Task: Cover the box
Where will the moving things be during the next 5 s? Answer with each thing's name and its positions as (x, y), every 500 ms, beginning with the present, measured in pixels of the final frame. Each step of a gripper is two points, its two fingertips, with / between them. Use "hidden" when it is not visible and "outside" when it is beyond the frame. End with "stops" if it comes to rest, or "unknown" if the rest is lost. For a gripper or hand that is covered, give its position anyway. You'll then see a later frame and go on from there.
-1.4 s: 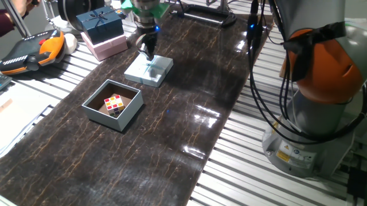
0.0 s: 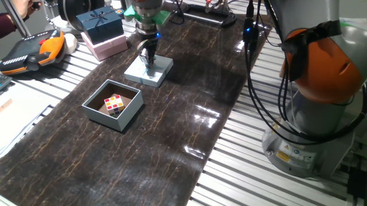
light blue box lid: (149, 69) (149, 69) (149, 69) (149, 68) (149, 66) (146, 61) (144, 58) (140, 58) (136, 63) (133, 68) (133, 68)
gripper: (148, 66)/(150, 63) (148, 66)/(150, 64) (148, 66)/(149, 64) (148, 65)/(148, 65) (148, 62)/(148, 62) (146, 57)/(146, 57) (144, 53)/(144, 52) (139, 52)/(139, 51) (135, 56)/(135, 56) (132, 61)/(132, 60) (132, 61)/(132, 61)

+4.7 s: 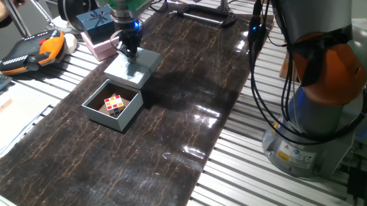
light blue box lid: (133, 68) (134, 68) (133, 69) (124, 71) (117, 79) (108, 91) (107, 95) (108, 96) stops
gripper: (132, 61)/(132, 61) (132, 61)/(132, 61) (132, 61)/(132, 61) (125, 63)/(125, 63) (116, 72)/(116, 72) (107, 83)/(107, 82) (105, 87)/(105, 87) (107, 88)/(107, 88) (108, 88)/(108, 88) stops

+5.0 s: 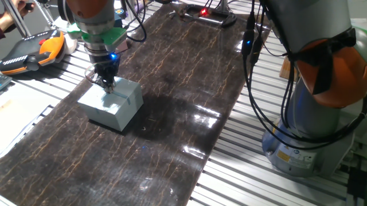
gripper: (109, 90)/(109, 90) (109, 90)/(109, 90) (110, 90)/(110, 90) (110, 91)/(110, 91) (110, 92)/(110, 92) (110, 92)/(110, 92) (111, 93)/(111, 93) (111, 94)/(112, 94) (109, 96)/(114, 91) (110, 86)/(111, 85) (114, 72)/(114, 72)

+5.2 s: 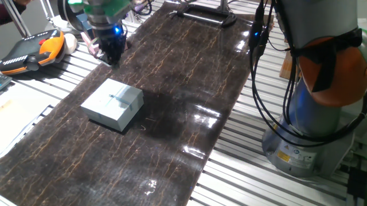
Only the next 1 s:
gripper: (116, 68)/(116, 68) (121, 63)/(121, 63) (124, 59)/(124, 59)

